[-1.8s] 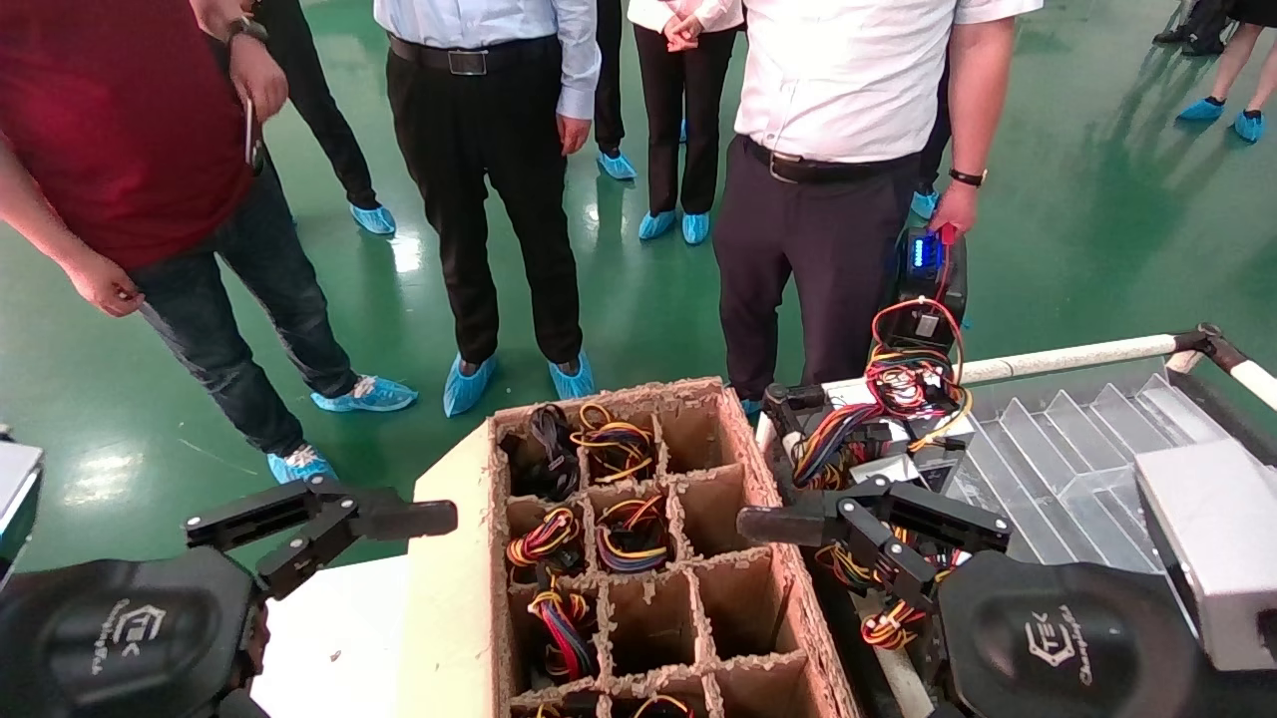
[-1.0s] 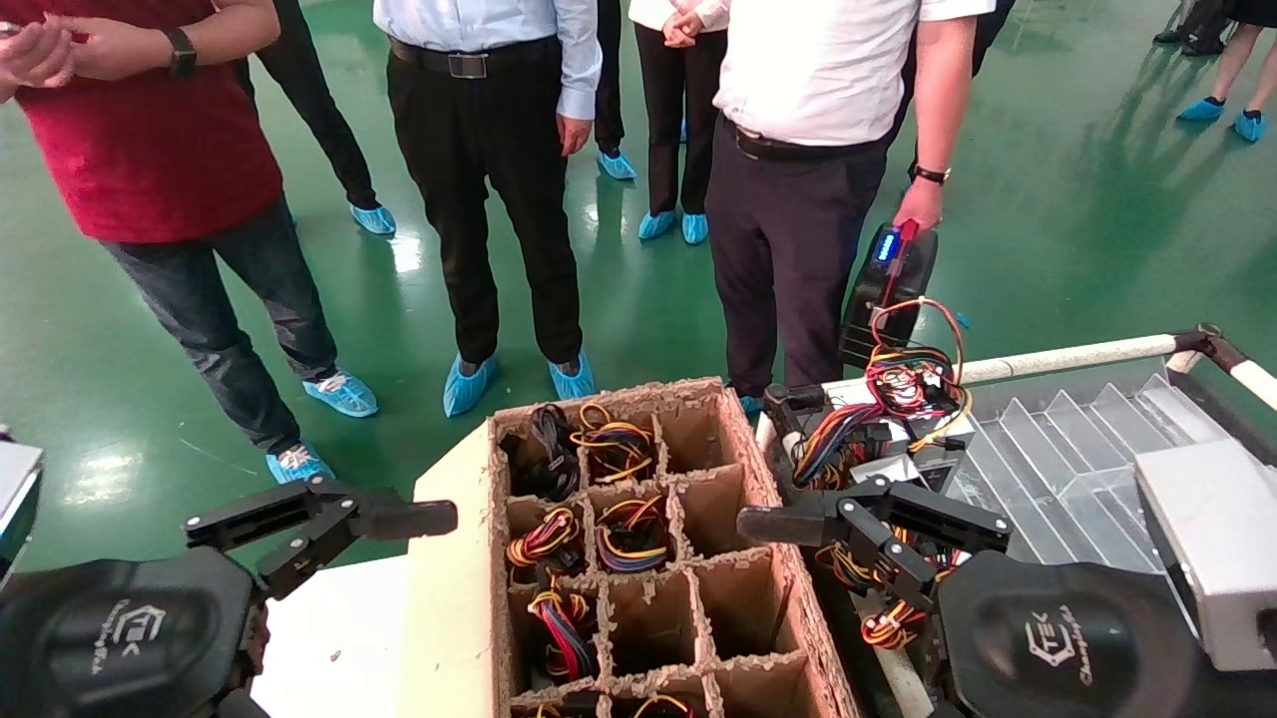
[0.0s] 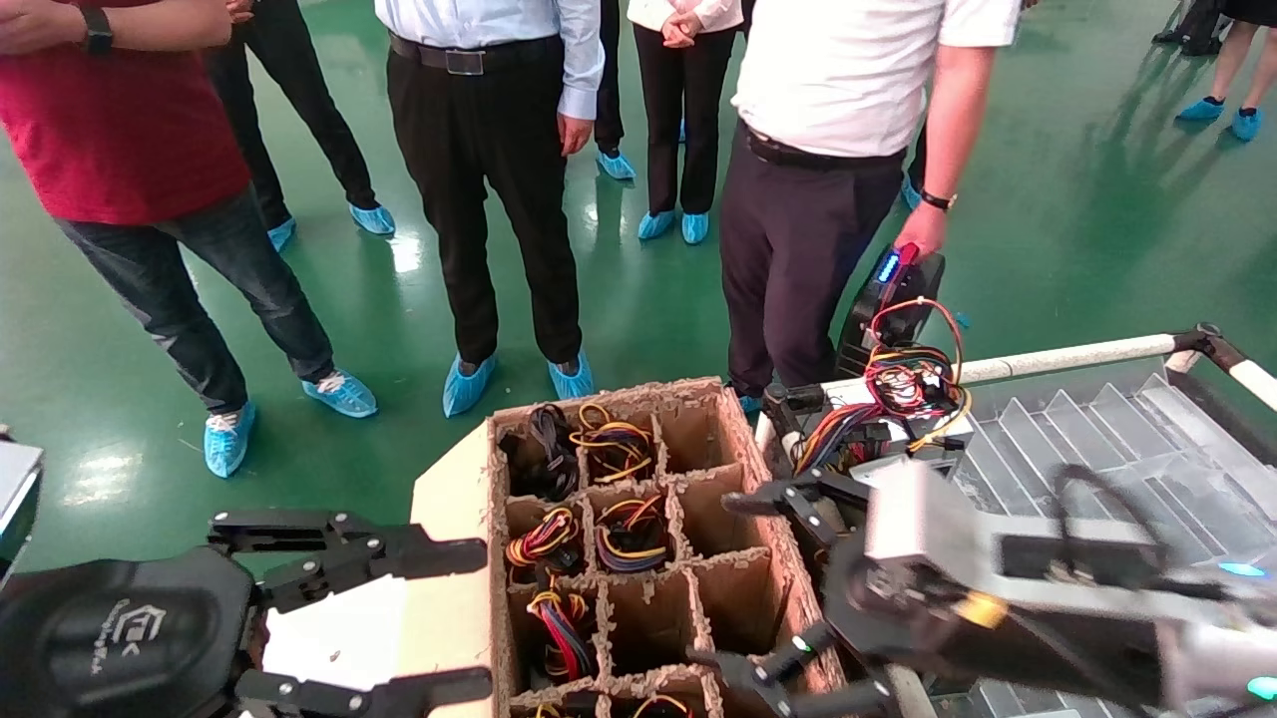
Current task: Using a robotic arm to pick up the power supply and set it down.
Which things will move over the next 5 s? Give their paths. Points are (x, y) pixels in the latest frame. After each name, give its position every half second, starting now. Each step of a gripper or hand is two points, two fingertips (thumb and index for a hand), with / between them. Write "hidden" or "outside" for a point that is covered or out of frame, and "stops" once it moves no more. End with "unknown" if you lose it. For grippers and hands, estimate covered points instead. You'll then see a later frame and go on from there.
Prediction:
grey power supply with coloured cables: (632, 536) (632, 536) (632, 536) (632, 536) (632, 536) (635, 476) (638, 415) (807, 348) (974, 291) (1078, 365) (1020, 427)
black battery pack with red handle: (890, 315) (920, 339) (917, 342) (915, 346) (912, 349) hidden hidden hidden (924, 339) (942, 329) (926, 343)
hand of man in white shirt on the left: (892, 249)/(906, 261) (918, 279)/(930, 295) (913, 285)/(926, 300) (909, 291)/(923, 306) (904, 297)/(920, 311) outside outside outside outside (952, 277)/(966, 291) (926, 293)/(940, 307)
robot's left gripper: (477, 686)/(477, 544) (491, 633)/(491, 583) (493, 614)/(493, 600) (492, 628)/(492, 588) (482, 674)/(481, 552) outside/(462, 522) outside/(454, 514) stops
robot's right gripper: (700, 654)/(720, 535) (650, 604)/(663, 507) (637, 581)/(644, 507) (634, 565)/(636, 528) (636, 549)/(636, 539) (632, 477)/(633, 472) (665, 319)/(667, 313) (821, 187)/(824, 180) (1025, 168)/(1028, 162) (1110, 246)/(1113, 241) (1058, 327)/(1060, 322)

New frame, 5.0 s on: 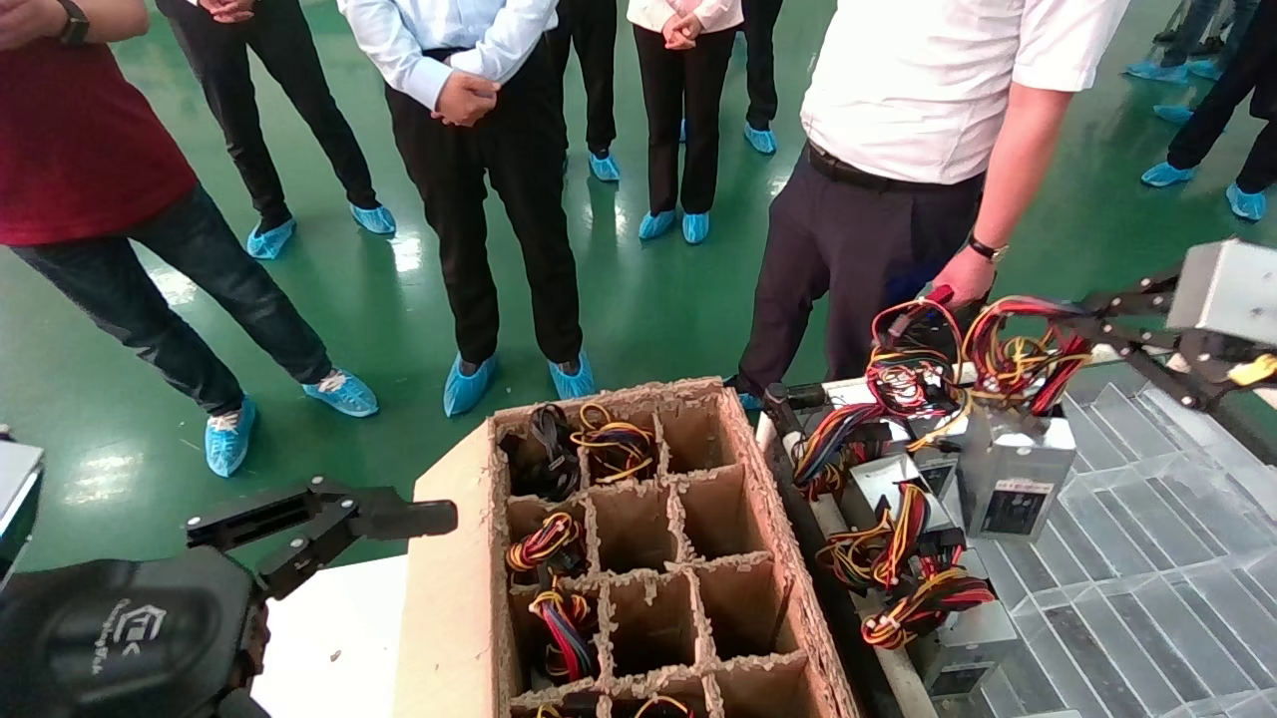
grey power supply with coloured cables: (1020, 427) (982, 449) (952, 468) (950, 459) (952, 451) (970, 464) (979, 469) (976, 473) stops
black battery pack with red handle: (926, 343) (922, 344) (922, 345) (924, 344) (926, 342) (939, 337) (944, 335) (915, 333) (904, 312) (917, 280) (923, 267)
hand of man in white shirt on the left: (926, 293)/(940, 307) (919, 292)/(933, 306) (916, 290)/(930, 304) (918, 288)/(932, 302) (922, 286)/(936, 300) (940, 281)/(954, 295) (942, 282)/(956, 296) (916, 275)/(931, 290) (910, 248)/(925, 262) (923, 212)/(937, 225) (929, 195)/(943, 207)
robot's right gripper: (1058, 327)/(1060, 322) (997, 376)/(998, 371) (985, 398)/(986, 393) (986, 382)/(988, 378) (977, 383)/(979, 380) (1003, 409)/(1005, 405) (1014, 428)/(1017, 425) (1014, 431)/(1022, 422) (1023, 433)/(1047, 403) (1018, 422)/(1066, 371) (972, 423)/(1022, 355)

